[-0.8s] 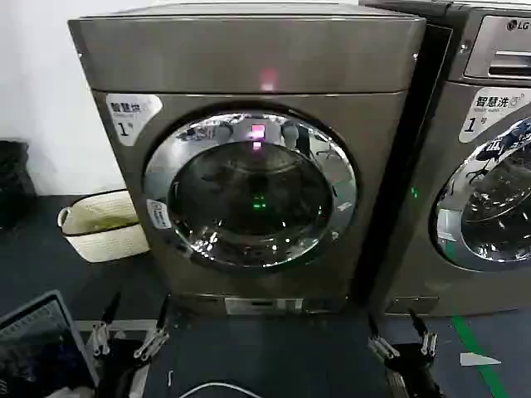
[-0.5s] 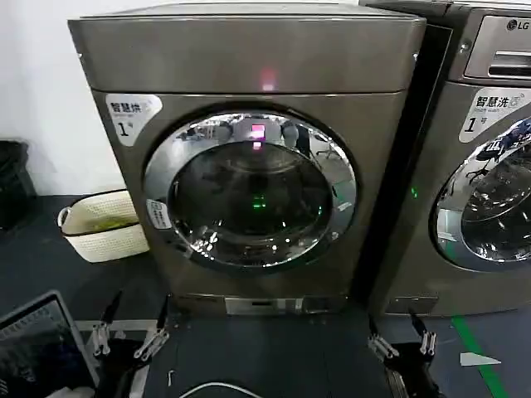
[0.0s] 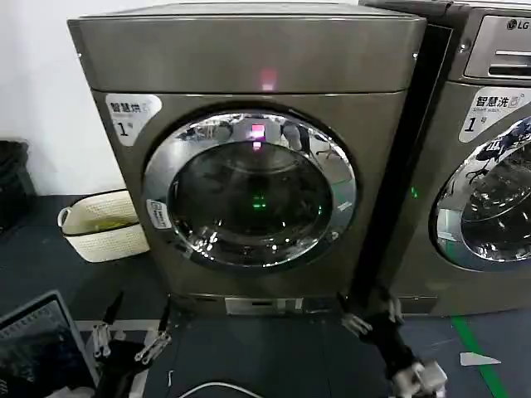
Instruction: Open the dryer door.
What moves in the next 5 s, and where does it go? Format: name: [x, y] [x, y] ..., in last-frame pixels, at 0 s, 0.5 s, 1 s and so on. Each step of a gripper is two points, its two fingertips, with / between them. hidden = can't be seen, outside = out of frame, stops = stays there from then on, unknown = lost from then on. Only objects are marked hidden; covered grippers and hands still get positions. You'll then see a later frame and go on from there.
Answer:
round chrome-rimmed glass dryer door: [250, 190] [250, 190] [250, 190] [250, 190] [250, 190] [250, 190] [249, 192] [246, 203] [245, 219] [246, 238] [256, 261]
left gripper: [123, 291]/[170, 297] [121, 294]/[168, 300] [120, 297]/[168, 303] [114, 297]/[163, 303] [109, 297]/[157, 303] [103, 297]/[153, 302] [93, 297]/[144, 301] [62, 296]/[116, 295] [53, 279]/[104, 281] [61, 255]/[108, 262] [135, 228]/[176, 245]
right gripper: [338, 294]/[379, 284] [285, 269]/[316, 245] [246, 253]/[277, 229] [212, 247]/[243, 223] [179, 242]/[209, 216] [157, 241]/[186, 215] [145, 250]/[172, 219] [144, 279]/[168, 234] [189, 309]/[205, 258] [256, 344]/[263, 287] [404, 365]/[422, 309]

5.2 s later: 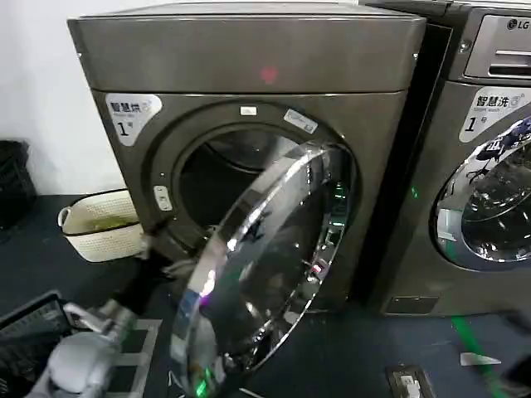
round chrome-rimmed glass dryer door: [261, 270] [288, 287] [382, 287] [459, 265] [464, 256] stops
left gripper: [168, 220]/[207, 241] [247, 235]/[280, 270] [319, 231]/[351, 271] [360, 232]/[391, 272] [364, 230]/[395, 269] [335, 243]/[363, 284] [252, 279]/[267, 316] [136, 309]/[150, 324] [58, 336]/[67, 345] [43, 343]/[49, 354] [39, 345]/[46, 357]

